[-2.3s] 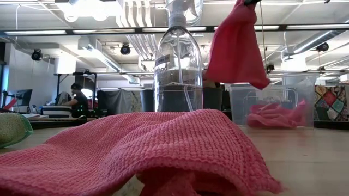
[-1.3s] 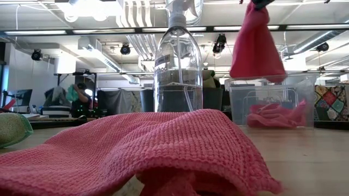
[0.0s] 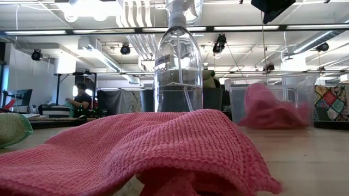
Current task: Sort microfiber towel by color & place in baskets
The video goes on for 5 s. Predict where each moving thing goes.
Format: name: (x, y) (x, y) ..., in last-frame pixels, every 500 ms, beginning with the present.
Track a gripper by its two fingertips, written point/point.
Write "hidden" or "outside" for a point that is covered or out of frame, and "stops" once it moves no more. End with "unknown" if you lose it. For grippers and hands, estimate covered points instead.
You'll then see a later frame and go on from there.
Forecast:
pink microfiber towel: (146, 156) (146, 156) (146, 156) (146, 156) (146, 156) (146, 156) (146, 156) (146, 156) (146, 156) (143, 156) (115, 158)
robot's right gripper: (266, 23)/(270, 21) (262, 35)/(265, 36) (250, 28)/(252, 33) (237, 30)/(239, 37) outside (229, 27)/(231, 43) (207, 84)/(213, 97) (186, 83)/(201, 104) (188, 99)/(199, 112) (204, 124)/(213, 132) (180, 164)/(196, 172)

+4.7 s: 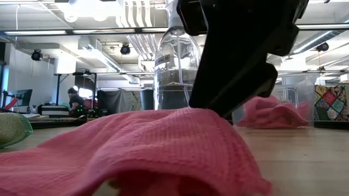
pink microfiber towel: (141, 156) (98, 159) (79, 158) (85, 151) (116, 105) (142, 36) (166, 5) (196, 9) (225, 30) (248, 44) (262, 49)
robot's right gripper: (189, 117)/(201, 129) outside (120, 165)/(136, 173) (125, 149)/(126, 149) (134, 66)/(135, 67) outside outside outside (228, 17)/(228, 17) (246, 27)/(247, 27) (261, 34)/(262, 34)

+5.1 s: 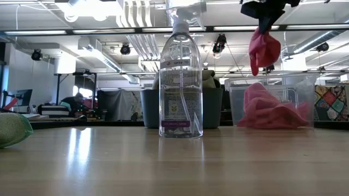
pink microfiber towel: (264, 50) (267, 55) (267, 58) (264, 61) (261, 64) (261, 90) (262, 98) stops
robot's right gripper: (263, 34)/(263, 34) (267, 41)/(267, 41) (268, 43)/(268, 43) (268, 47)/(268, 47) (263, 46)/(263, 46) (261, 48)/(265, 46) (245, 46)/(249, 47) (217, 28)/(220, 31) outside outside outside

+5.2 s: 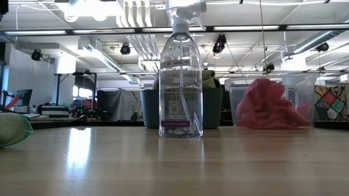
green microfiber towel: (10, 130) (10, 130) (10, 130) (10, 130) (10, 130) (10, 130) (14, 130) (26, 135) stops

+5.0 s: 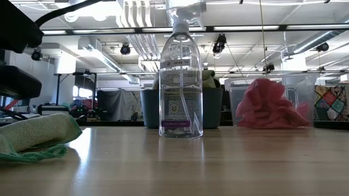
green microfiber towel: (27, 136) (29, 134) (30, 132) (29, 131) (28, 132) (28, 133) (28, 135) (27, 136) (31, 134) (48, 95) (79, 66)
robot's left gripper: outside outside outside (29, 33)/(16, 29) (3, 53)/outside outside outside outside outside (48, 44)/(48, 43) outside

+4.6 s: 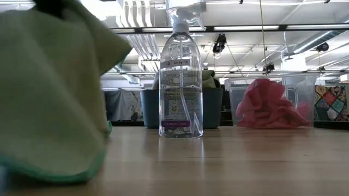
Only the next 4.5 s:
green microfiber towel: (52, 87) (86, 61) (121, 35) (140, 21) (138, 25) (148, 29) (164, 36) (181, 43) (181, 55) (178, 68)
robot's left gripper: (63, 29)/(63, 29) outside outside outside outside outside (136, 3)/(136, 4) (174, 12)/(174, 12) (182, 26)/(183, 26) (184, 42)/(184, 42)

